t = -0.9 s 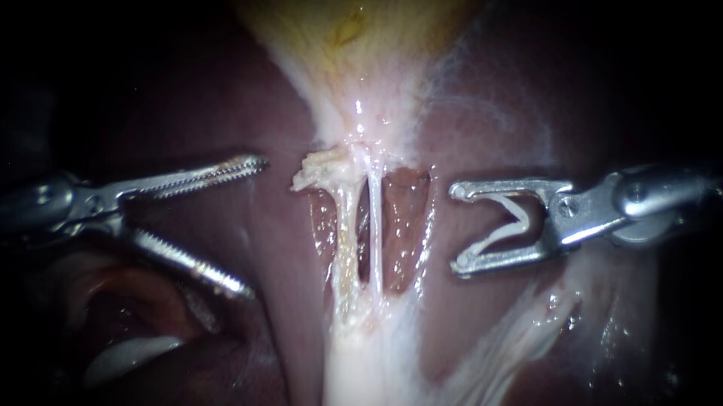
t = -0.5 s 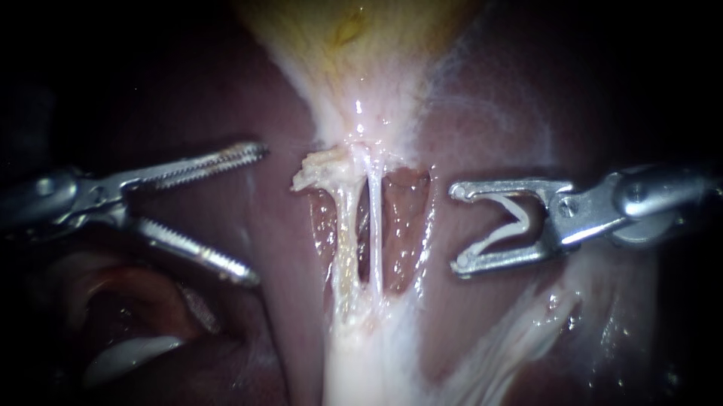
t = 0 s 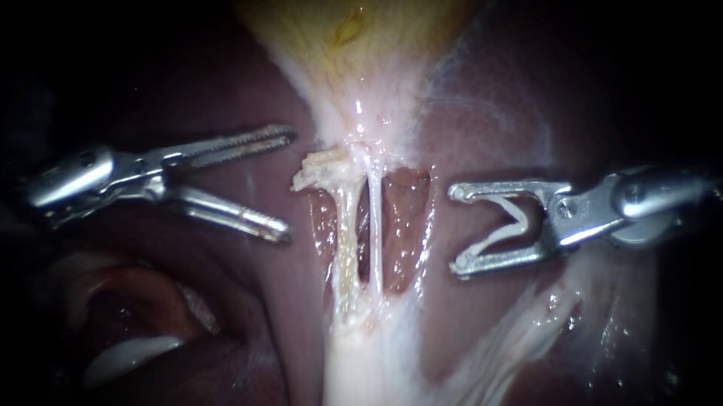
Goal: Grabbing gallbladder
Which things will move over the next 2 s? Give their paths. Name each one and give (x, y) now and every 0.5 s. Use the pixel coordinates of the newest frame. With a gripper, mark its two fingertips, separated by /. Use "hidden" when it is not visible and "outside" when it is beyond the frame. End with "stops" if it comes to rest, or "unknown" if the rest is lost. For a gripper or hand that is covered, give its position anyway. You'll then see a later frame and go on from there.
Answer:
left gripper: (293, 134)/(288, 236) (324, 142)/(328, 205) (319, 148)/(321, 196) (314, 153)/(315, 186) (310, 159)/(308, 177)

